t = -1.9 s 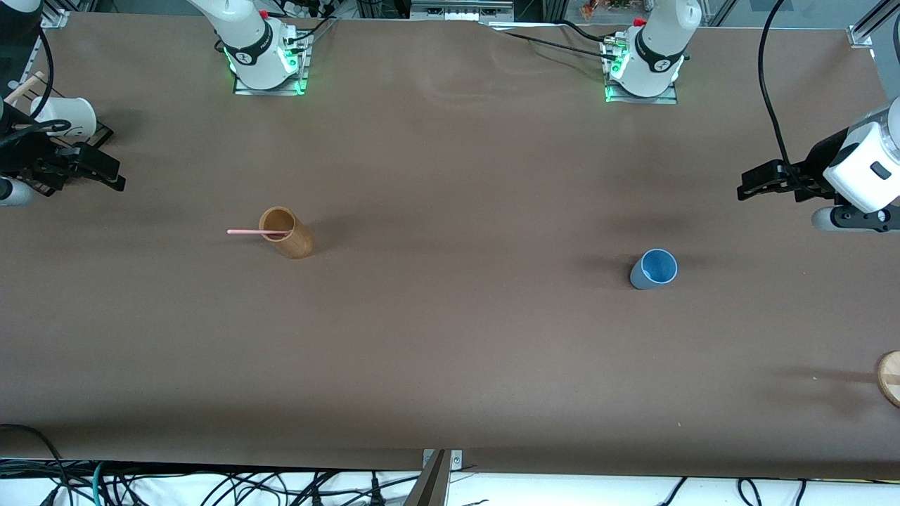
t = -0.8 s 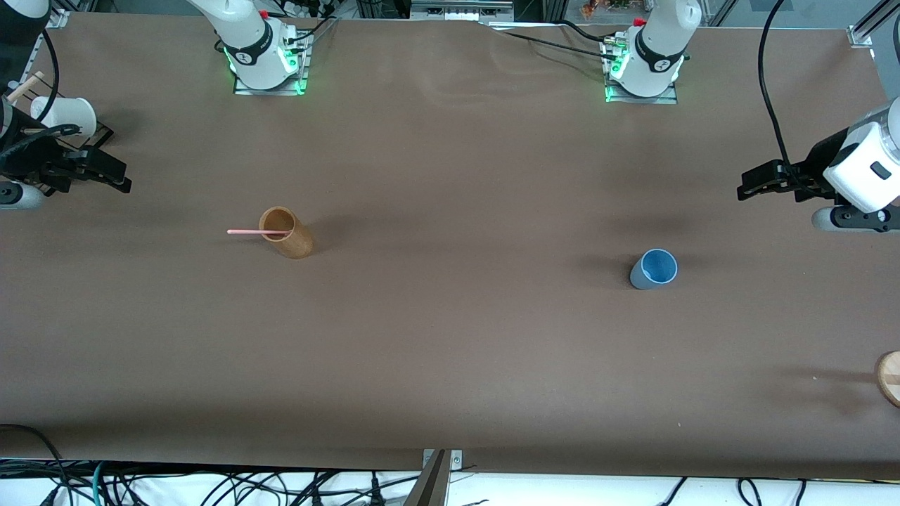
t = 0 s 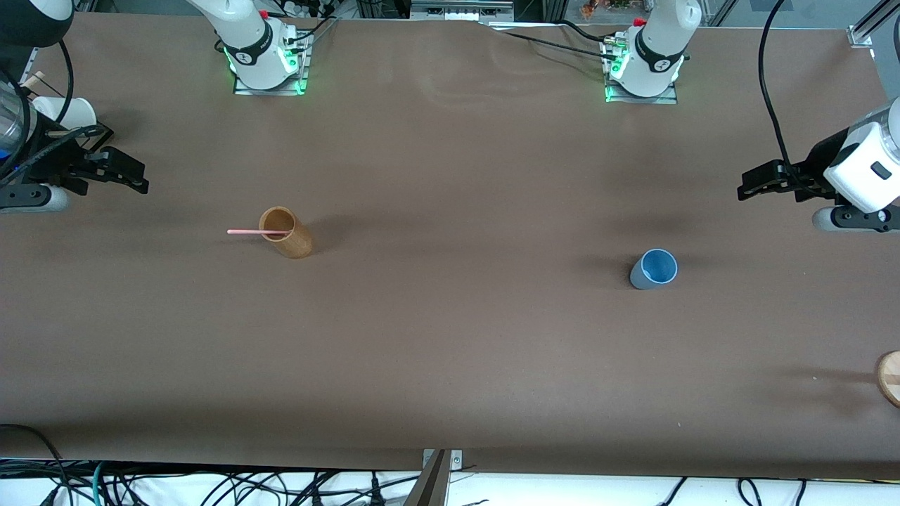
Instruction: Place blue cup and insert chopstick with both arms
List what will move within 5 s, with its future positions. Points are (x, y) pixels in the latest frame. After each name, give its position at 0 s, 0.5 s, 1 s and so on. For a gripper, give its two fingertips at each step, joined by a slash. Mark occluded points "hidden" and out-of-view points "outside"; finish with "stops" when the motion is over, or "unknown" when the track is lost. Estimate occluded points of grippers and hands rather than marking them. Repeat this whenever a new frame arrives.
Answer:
pink chopstick: (259, 232) (259, 232) (259, 232) (259, 232) (259, 232) (259, 232) (259, 232) (257, 228) (255, 222) (240, 216) (221, 211)
robot's left gripper: (741, 194)/(793, 196) (741, 194)/(793, 196) (740, 194)/(792, 196) (736, 198)/(787, 200) (690, 230)/(738, 234) (639, 268)/(681, 274) (628, 264)/(668, 270) (618, 261)/(656, 265) (629, 266)/(645, 267) (636, 273)/(638, 273) (548, 252)/(550, 252)
robot's right gripper: (92, 189)/(147, 188) (95, 191)/(150, 190) (107, 196)/(161, 194) (133, 209)/(183, 209) (171, 222)/(217, 223) (204, 230)/(246, 233) (224, 229)/(257, 232) (240, 231)/(247, 232) (237, 232)/(241, 232) (211, 222)/(216, 222) (185, 221)/(190, 221)

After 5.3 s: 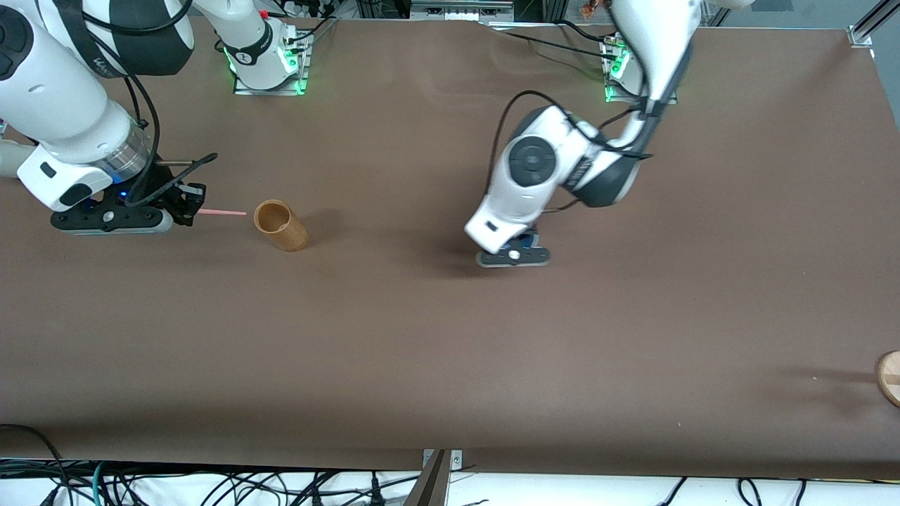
pink chopstick: (217, 212) (217, 212) (243, 214) (303, 217) (362, 220) (426, 229) (459, 235) (466, 242) stops
robot's left gripper: (496, 241)/(498, 241) (467, 239)/(469, 239) (458, 247)/(473, 244) (470, 243)/(511, 231) (592, 235)/(641, 227) (708, 216)/(762, 217) (730, 202)/(785, 207) (721, 194)/(775, 199) (716, 194)/(770, 199) stops
robot's right gripper: (185, 220)/(191, 220) (187, 222)/(193, 222) (189, 223)/(194, 222) (220, 218)/(225, 217) (322, 219)/(327, 220) (416, 238)/(421, 238) (443, 240)/(447, 241) (444, 238)/(456, 241) (419, 224)/(461, 235) (348, 221)/(398, 231) (227, 223)/(283, 224)

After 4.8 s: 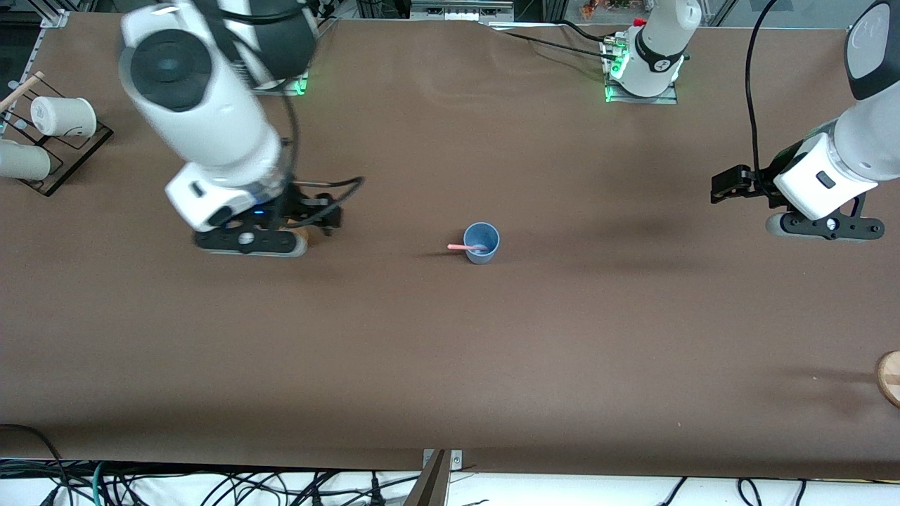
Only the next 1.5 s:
robot's right gripper: (274, 226)/(329, 230) (169, 199)/(226, 197) (124, 161)/(181, 159) (120, 169)/(176, 167)

